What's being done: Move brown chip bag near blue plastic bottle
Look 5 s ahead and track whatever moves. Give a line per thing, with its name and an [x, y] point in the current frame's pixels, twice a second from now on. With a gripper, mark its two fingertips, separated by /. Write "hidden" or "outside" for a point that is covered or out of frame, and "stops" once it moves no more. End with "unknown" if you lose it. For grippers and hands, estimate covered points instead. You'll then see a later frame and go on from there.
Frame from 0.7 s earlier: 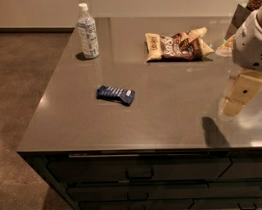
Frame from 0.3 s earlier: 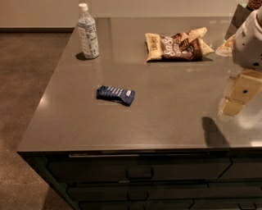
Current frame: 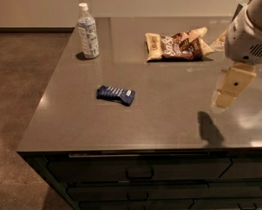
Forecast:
robot gripper: [217, 111]/[210, 47] [203, 96]/[202, 40] [191, 84]/[195, 36] [179, 75]/[187, 33] [167, 67]/[180, 32] [164, 65]/[178, 32] [161, 62]/[175, 32] [157, 61]/[172, 33] [152, 62]/[169, 34] [149, 62]/[167, 37] [151, 62]/[165, 41]

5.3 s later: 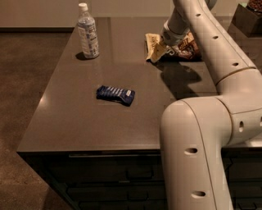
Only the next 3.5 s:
brown chip bag: [177, 46] [172, 45] [161, 43] [147, 41] [133, 39] [129, 40] [127, 43] [125, 46]
robot gripper: [153, 62]/[164, 44] [152, 57]/[158, 47] [144, 52]/[148, 46] [131, 48]/[136, 43] [120, 46]/[124, 41] [116, 47]/[120, 42] [112, 50]/[119, 41] [110, 53]/[120, 41]

